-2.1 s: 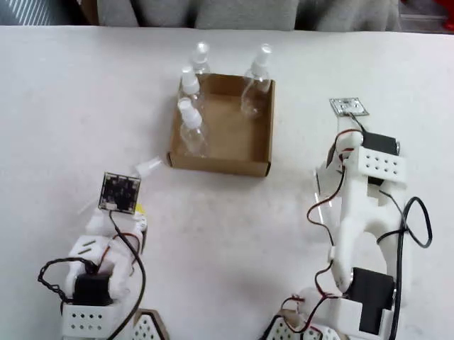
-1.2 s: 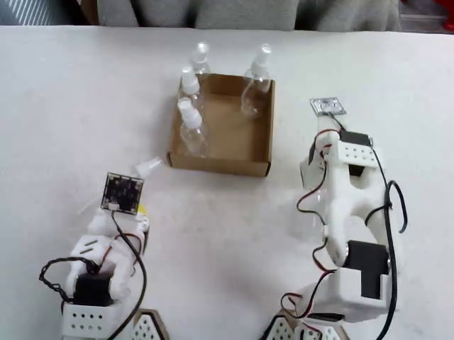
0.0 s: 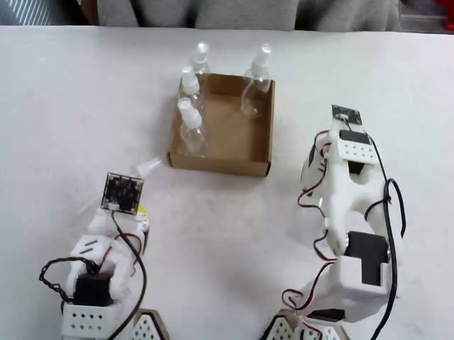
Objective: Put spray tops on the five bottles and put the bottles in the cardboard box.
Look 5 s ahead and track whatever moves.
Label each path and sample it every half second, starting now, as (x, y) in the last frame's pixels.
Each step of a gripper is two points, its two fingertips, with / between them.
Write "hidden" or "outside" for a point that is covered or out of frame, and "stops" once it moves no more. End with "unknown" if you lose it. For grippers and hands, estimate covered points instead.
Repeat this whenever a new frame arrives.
left gripper: (133, 202)/(140, 204) (133, 202)/(140, 204) (133, 202)/(140, 204) (133, 202)/(140, 204) (92, 193)/(99, 193) (95, 184)/(101, 186) (118, 169)/(128, 183) (138, 151)/(153, 176) (141, 148)/(157, 173) (138, 153)/(152, 177) (135, 154)/(148, 178)
right gripper: (308, 198)/(340, 204) (303, 199)/(336, 205) (297, 199)/(330, 205) (298, 203)/(332, 210) (307, 210)/(340, 217) stops

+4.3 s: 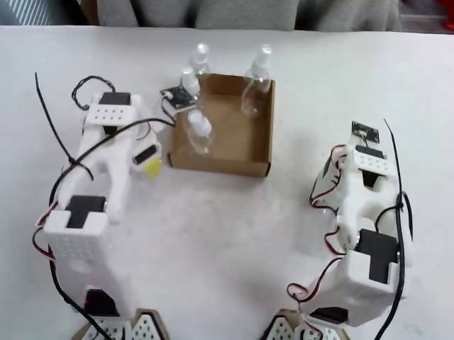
clear plastic bottle: (310, 226) (310, 226) (313, 226) (315, 226) (315, 226) (315, 226) (325, 210) (342, 184) (335, 195) (308, 172) (280, 167)
white spray top with tube: (140, 172) (140, 172) (140, 172) (140, 172) (139, 172) (128, 171) (93, 156) hidden hidden (72, 113) (96, 103)
left gripper: (139, 152)/(154, 177) (136, 153)/(150, 178) (136, 158)/(148, 183) (137, 160)/(150, 184) (140, 167)/(148, 180) (132, 169)/(137, 178) (98, 149)/(105, 156) (90, 165)/(97, 170) (86, 178)/(93, 182) (71, 131)/(80, 132) (87, 94)/(101, 95)
right gripper: (310, 210)/(343, 219) (310, 210)/(341, 218) (310, 210)/(336, 217) (310, 210)/(333, 216) (310, 210)/(333, 216) (310, 210)/(333, 216) (316, 190)/(341, 197) (329, 159)/(357, 166) (318, 168)/(350, 173) (285, 150)/(320, 151) (254, 148)/(287, 145)

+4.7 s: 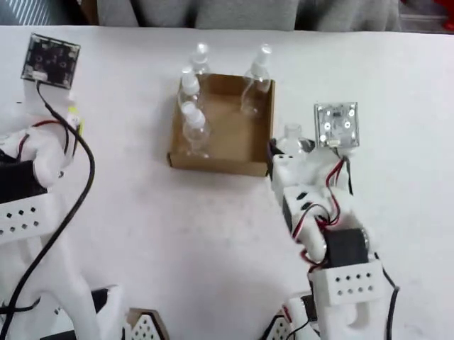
clear plastic bottle: (297, 159) (270, 172) (243, 185) (216, 198) stops
white spray top with tube: (72, 113) (112, 96) (152, 78) (192, 60) (193, 77) (184, 96) (186, 122) (192, 146) (203, 164) (208, 173) (211, 177)
left gripper: (64, 106)/(75, 106) (103, 86)/(119, 88) (141, 67)/(164, 70) (180, 47)/(209, 52) (183, 66)/(210, 70) (173, 89)/(200, 92) (175, 115)/(201, 118) (182, 141)/(206, 146) (195, 159)/(218, 166) (201, 167)/(222, 176) (204, 170)/(226, 180)
right gripper: (270, 139)/(306, 139) (243, 155)/(275, 150) (216, 171)/(243, 161) (189, 187)/(211, 171) stops

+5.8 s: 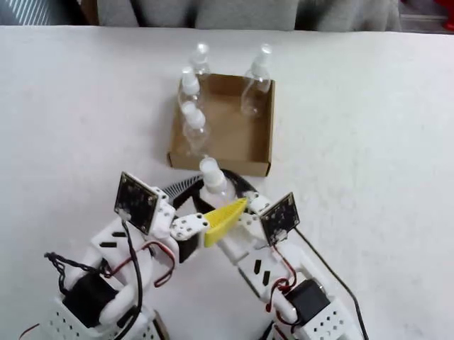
clear plastic bottle: (218, 195) (223, 190) (238, 178) (256, 165) (280, 148) (278, 128) (263, 115) (258, 113) (256, 114) (256, 116) (257, 119)
white spray top with tube: (214, 178) (223, 177) (242, 166) (264, 156) (291, 143) (287, 119) (266, 96) (260, 90) (258, 91) (258, 93) (261, 96)
left gripper: (206, 174)/(248, 198) (189, 158)/(225, 179) (146, 147)/(165, 157) (115, 143)/(119, 144) (129, 165)/(133, 166) (134, 187)/(139, 188) (128, 196)/(133, 197) stops
right gripper: (194, 185)/(219, 169) (199, 179)/(228, 166) (216, 165)/(249, 155) (235, 150)/(270, 143) (260, 133)/(289, 125) (256, 112)/(288, 104) (242, 93)/(277, 90) (239, 90)/(271, 87) (238, 92)/(267, 89) (238, 94)/(266, 93) (240, 96)/(272, 93)

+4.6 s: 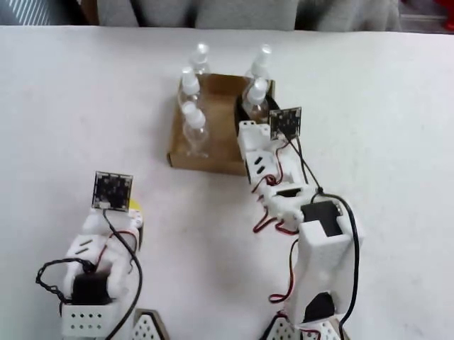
left gripper: (126, 197)/(131, 198) (126, 197)/(131, 198) (126, 197)/(131, 199) (126, 198)/(131, 199) (126, 198)/(131, 199) (125, 198)/(130, 199) (123, 198)/(128, 200) (121, 199)/(126, 200) (105, 210)/(111, 211) (119, 228)/(125, 229) (121, 234)/(126, 237)
right gripper: (238, 95)/(266, 93) (241, 96)/(273, 93) (243, 96)/(284, 95) (245, 88)/(296, 92) (249, 68)/(305, 74) (265, 68)/(317, 73) (288, 106)/(321, 110) (311, 144)/(326, 146) (312, 180)/(318, 182) (302, 207)/(309, 210) (299, 220)/(307, 223)

